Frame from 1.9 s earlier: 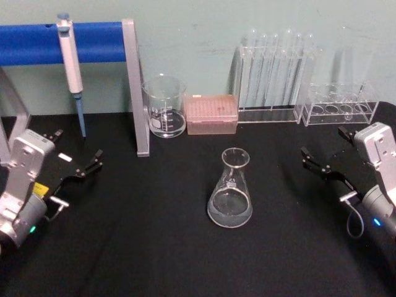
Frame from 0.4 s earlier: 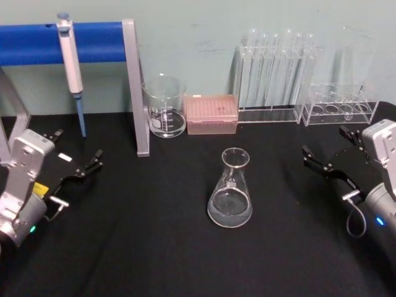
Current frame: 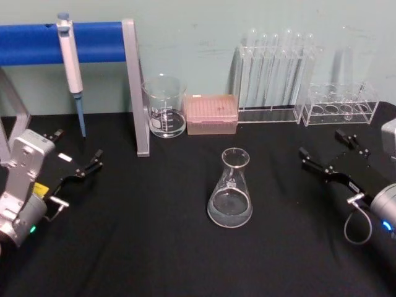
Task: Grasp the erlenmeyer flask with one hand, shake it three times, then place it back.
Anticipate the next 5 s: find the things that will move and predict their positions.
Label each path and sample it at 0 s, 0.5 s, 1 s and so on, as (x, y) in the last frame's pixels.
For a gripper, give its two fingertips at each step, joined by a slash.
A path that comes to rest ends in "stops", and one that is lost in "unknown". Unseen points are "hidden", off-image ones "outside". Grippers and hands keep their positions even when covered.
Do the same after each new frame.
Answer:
glass erlenmeyer flask: (231, 191) (231, 191) (231, 191) (231, 191) (231, 191) (231, 191) (231, 191) (231, 190) (232, 189) (233, 181) (234, 170)
robot's right gripper: (304, 153)/(339, 136) (287, 173)/(318, 152) (260, 186)/(289, 163) (237, 190)/(265, 166) (226, 182)/(254, 158) (219, 179)/(246, 155) (216, 177)/(244, 154) (216, 177)/(244, 154) (220, 173)/(239, 157) (224, 170)/(236, 160) (225, 164)/(238, 153)

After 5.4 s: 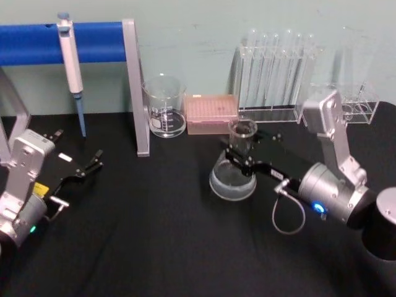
glass erlenmeyer flask: (235, 162) (238, 132) (239, 119) (241, 119) (217, 140) (202, 155) (218, 146) (235, 136) (253, 127) (263, 123) (246, 131)
robot's right gripper: (226, 141)/(239, 130) (229, 110)/(243, 99) (229, 97)/(244, 86) (230, 97)/(246, 87) (206, 115)/(220, 103) (183, 141)/(196, 126) (180, 143)/(194, 128) (213, 118)/(228, 106) (247, 104)/(262, 94) (259, 101)/(274, 92) (235, 111)/(250, 101)

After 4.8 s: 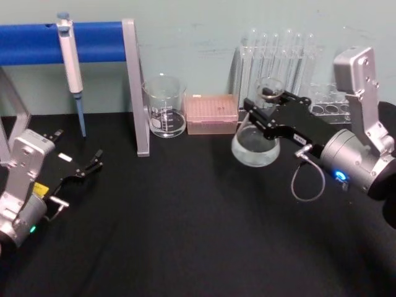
glass erlenmeyer flask: (259, 124) (224, 143) (207, 153) (204, 156) (200, 158) (235, 139) (270, 120) (285, 118) (272, 120) (241, 131) (230, 136)
robot's right gripper: (251, 104)/(266, 94) (211, 124)/(225, 112) (181, 148)/(193, 132) (171, 160)/(182, 142) (189, 138)/(201, 123) (229, 110)/(244, 98) (263, 99)/(278, 89) (277, 97)/(293, 88) (263, 100)/(279, 90) (231, 110)/(246, 99) (220, 116)/(234, 104)

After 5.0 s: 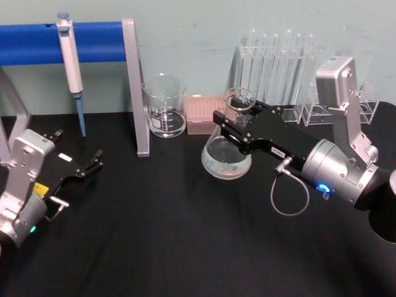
glass erlenmeyer flask: (230, 136) (228, 149) (228, 162) (228, 172) (228, 176) (229, 179) (229, 182) stops
robot's right gripper: (220, 116)/(234, 104) (218, 129)/(232, 117) (218, 143)/(231, 132) (217, 154)/(230, 142) (216, 158)/(229, 147) (217, 161)/(230, 151) (218, 164)/(230, 154) (218, 165)/(230, 154) (218, 165)/(231, 154) (212, 169)/(236, 149) (211, 172)/(238, 148)

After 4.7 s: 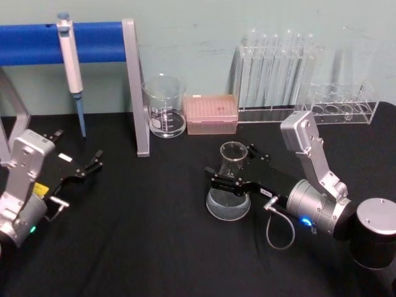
robot's right gripper: (211, 171)/(238, 148) (215, 174)/(242, 150) (235, 184)/(262, 158) (263, 172)/(292, 148) (276, 144)/(309, 125) (272, 141)/(306, 128) (272, 155)/(306, 143) stops

